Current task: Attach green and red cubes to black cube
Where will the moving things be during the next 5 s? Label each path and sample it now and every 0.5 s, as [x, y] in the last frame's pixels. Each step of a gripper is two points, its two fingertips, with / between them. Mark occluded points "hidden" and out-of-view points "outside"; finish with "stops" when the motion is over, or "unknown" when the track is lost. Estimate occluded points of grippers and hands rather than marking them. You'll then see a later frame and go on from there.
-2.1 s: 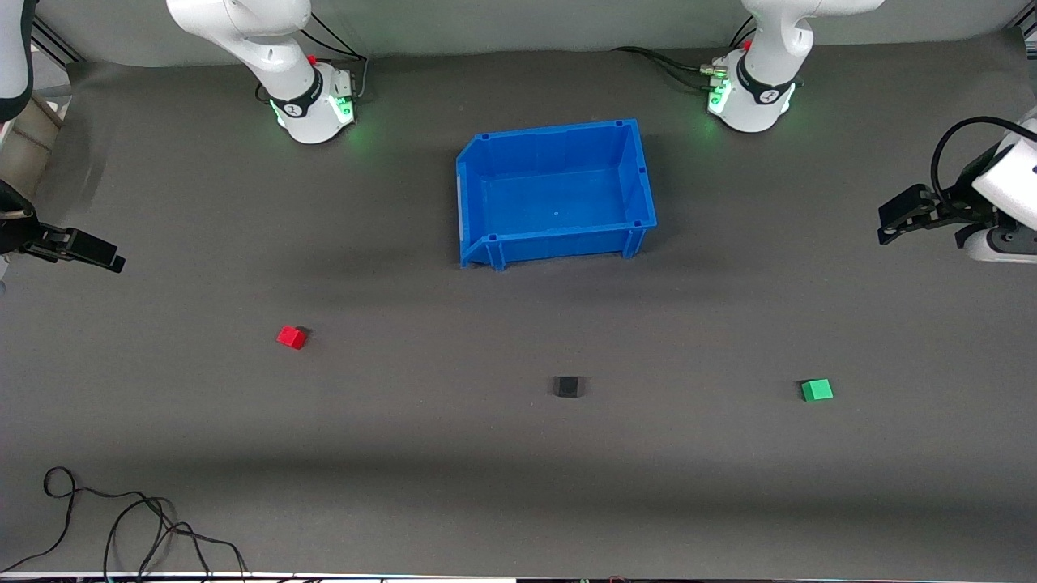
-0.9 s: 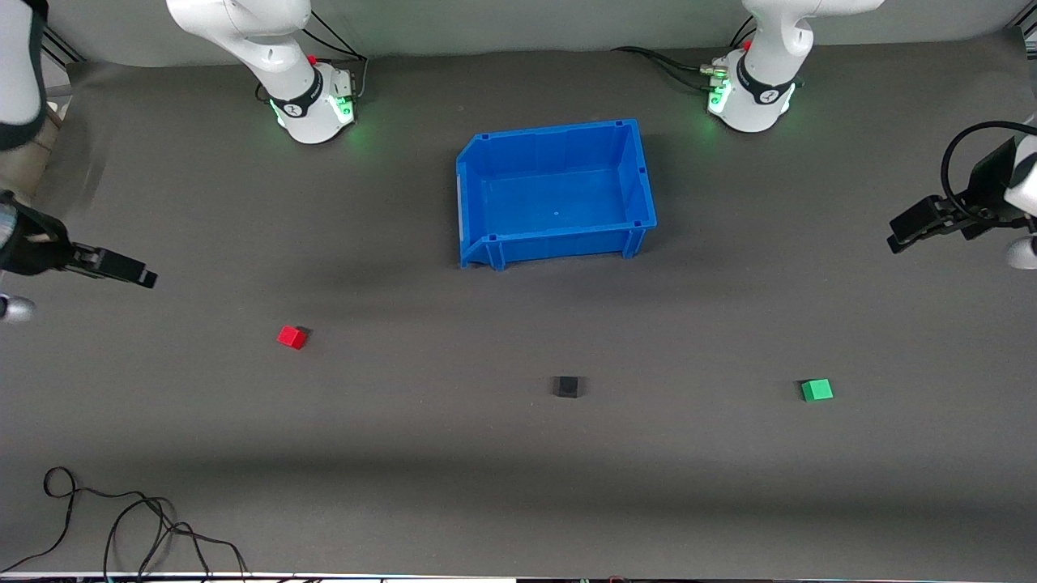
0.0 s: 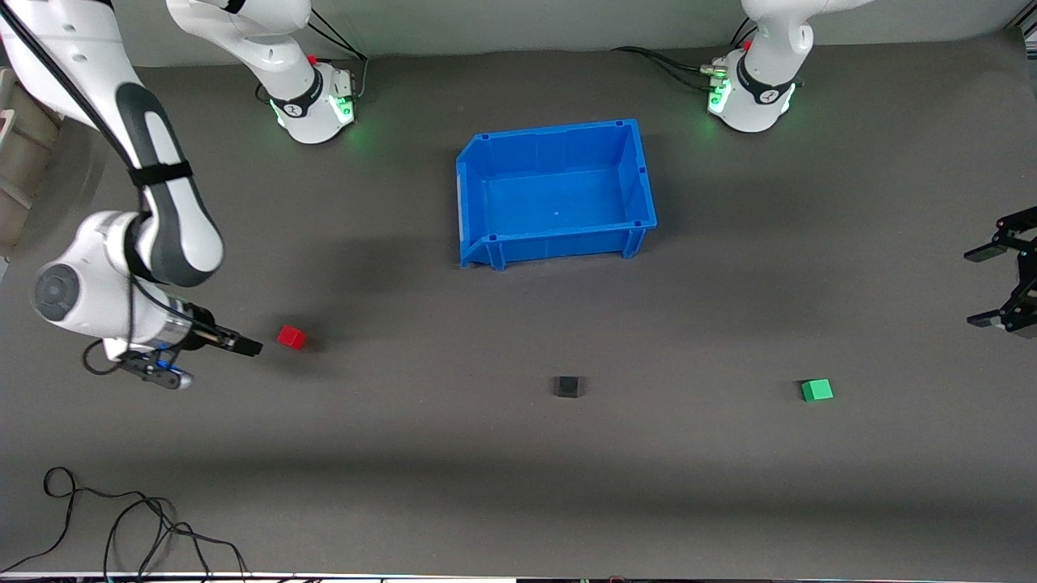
red cube: [292, 337] [292, 337] [292, 337] [292, 337] [293, 338] [289, 345] [304, 358] [364, 375] [424, 384] [473, 373] [513, 372]
green cube: [817, 389] [817, 389] [817, 389] [817, 389] [817, 389] [817, 389] [815, 390] [776, 391] [665, 382] [615, 375] [600, 387]
robot's left gripper: [972, 320]/[968, 261] [958, 353]/[948, 296] [905, 401]/[890, 350] [871, 415]/[852, 369] [842, 413]/[825, 369] [833, 410]/[817, 369] [825, 402]/[818, 383] [793, 403]/[788, 383] [652, 392]/[651, 372] [617, 388]/[618, 370] [602, 401]/[602, 382]
robot's right gripper: [222, 334]/[259, 349] [261, 338]/[293, 355] [275, 338]/[307, 354] [279, 338]/[307, 352] [285, 344]/[299, 351] [280, 351]/[293, 358] [294, 362]/[305, 374] [363, 374]/[365, 394] [421, 378]/[418, 399] [475, 365]/[469, 384] [511, 365]/[503, 383]

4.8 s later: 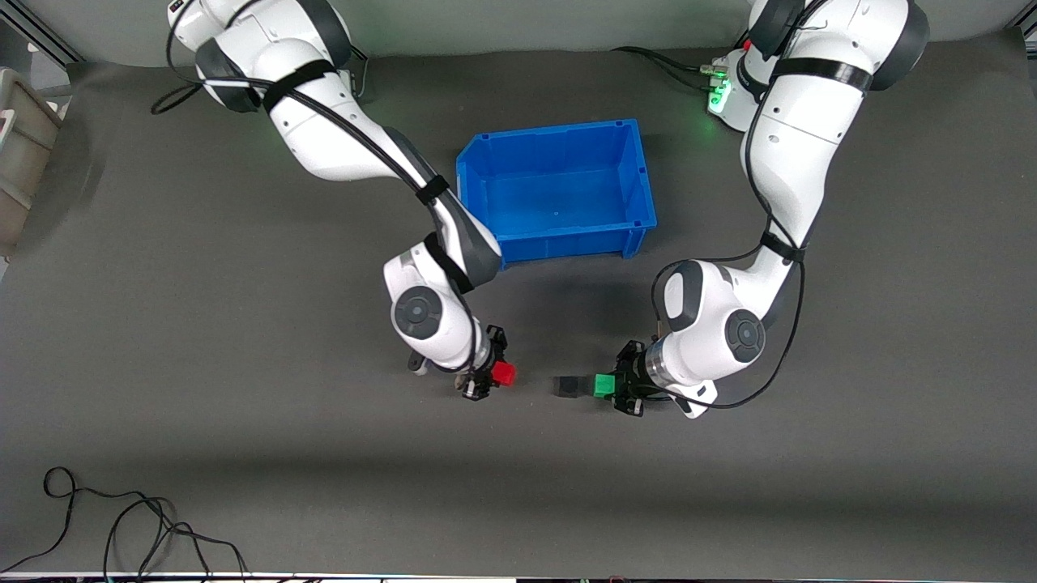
red cube: [502, 374] [534, 367] [550, 355] [541, 366] stops
green cube: [604, 385] [593, 389] [590, 387] [588, 381] [584, 377] [579, 375] stops
robot's left gripper: [607, 398]/[608, 379] [595, 402]/[595, 384] [593, 400]/[593, 381] [595, 392]/[597, 374] [586, 390]/[587, 372] [579, 386]/[580, 368] [579, 386]/[580, 368] [577, 385]/[579, 367] [576, 389]/[579, 362] [598, 410]/[600, 365] [704, 422]/[701, 373]
robot's right gripper: [501, 365]/[494, 384] [532, 358]/[526, 375] [548, 347]/[543, 365] [535, 364]/[529, 382] [534, 364]/[528, 382] [537, 362]/[532, 379] [537, 362]/[532, 380] [535, 364]/[530, 381] [535, 364]/[530, 381] [539, 351]/[531, 389] [524, 351]/[523, 397]

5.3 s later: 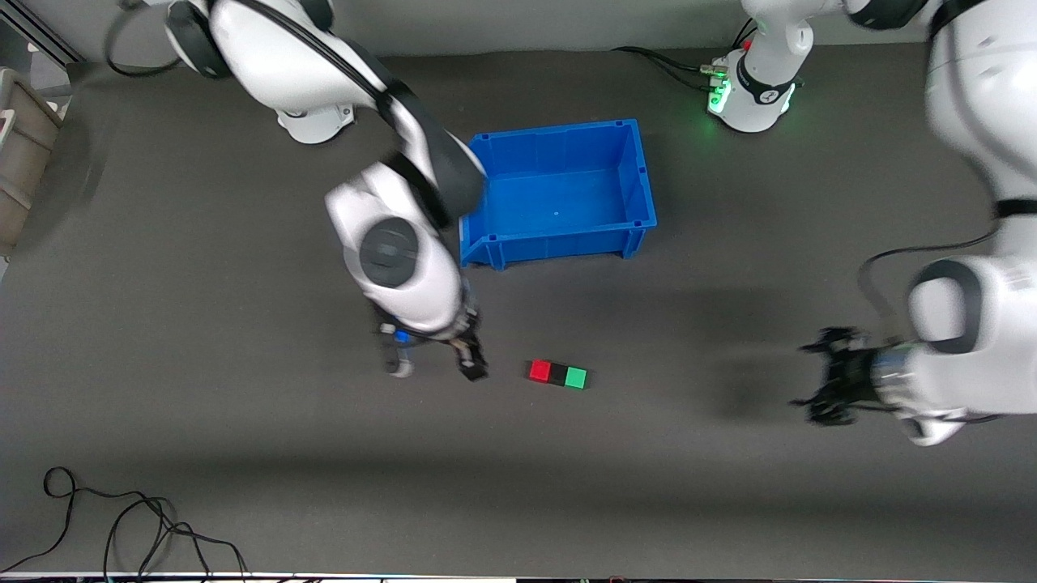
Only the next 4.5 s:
robot's left gripper: [792, 402]/[800, 353] [915, 319]/[951, 281] [957, 243]/[1018, 229] [921, 216]/[994, 212] [906, 218]/[980, 223] stops
robot's right gripper: [467, 314]/[481, 364] [264, 243]/[298, 290] [85, 228]/[134, 250] [51, 280]/[104, 292] [61, 279]/[119, 288] [62, 283]/[119, 292] [86, 265]/[139, 278] [112, 270]/[163, 281] [74, 266]/[129, 275] [84, 269]/[141, 278]

